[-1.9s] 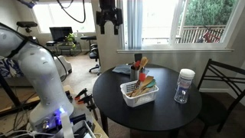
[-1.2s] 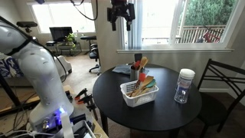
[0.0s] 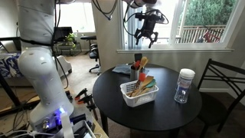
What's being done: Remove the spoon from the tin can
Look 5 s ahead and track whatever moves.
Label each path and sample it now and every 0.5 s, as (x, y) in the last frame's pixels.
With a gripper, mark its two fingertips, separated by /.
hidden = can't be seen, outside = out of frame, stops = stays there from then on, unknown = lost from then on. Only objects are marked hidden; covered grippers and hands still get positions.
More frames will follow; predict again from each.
gripper: (149, 48)/(137, 45) (150, 48)/(138, 45) (147, 54)/(136, 52) (148, 63)/(138, 61) (154, 61)/(144, 61) (151, 61)/(142, 62) (151, 61)/(142, 62) (153, 62)/(144, 64) (153, 58)/(146, 61) (150, 55)/(144, 59) (146, 56)/(140, 59)

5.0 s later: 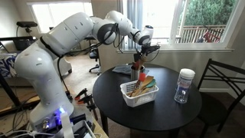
gripper: (146, 56)/(140, 59) (144, 56)/(138, 58) (142, 57)/(137, 59) (143, 57)/(137, 58) (143, 57)/(137, 58) (148, 57)/(142, 59) (150, 55)/(144, 58) (151, 58)/(144, 60) (150, 60)/(143, 61) (149, 62)/(142, 63) (149, 62)/(142, 63)

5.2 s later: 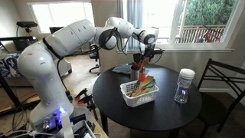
wooden spoon: (142, 67) (142, 67) (141, 66) (140, 66) (140, 66) (139, 66) (140, 64) (140, 59) (141, 54) (141, 51) (138, 54)
gripper: (149, 62)/(142, 63) (149, 62)/(141, 62) (147, 60)/(140, 61) (146, 59)/(139, 60) (144, 60)/(139, 61) (142, 61)/(140, 61) (142, 59)/(140, 60) (142, 54)/(141, 54) (142, 46)/(140, 46) (143, 42)/(141, 42) (141, 45)/(139, 45)

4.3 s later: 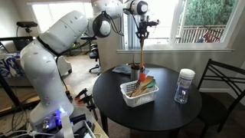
wooden spoon: (142, 50) (139, 53) (136, 56) (133, 59) (137, 69) (141, 74) (139, 78) (137, 79) (137, 81) (136, 82) (136, 83)
gripper: (143, 43)/(141, 43) (142, 44)/(139, 44) (140, 48)/(138, 47) (138, 51)/(136, 50) (141, 59)/(139, 59) (144, 66)/(142, 65) (144, 68)/(142, 67) (141, 71)/(139, 70) (144, 71)/(142, 70) (149, 69)/(143, 66) (151, 66)/(142, 63)

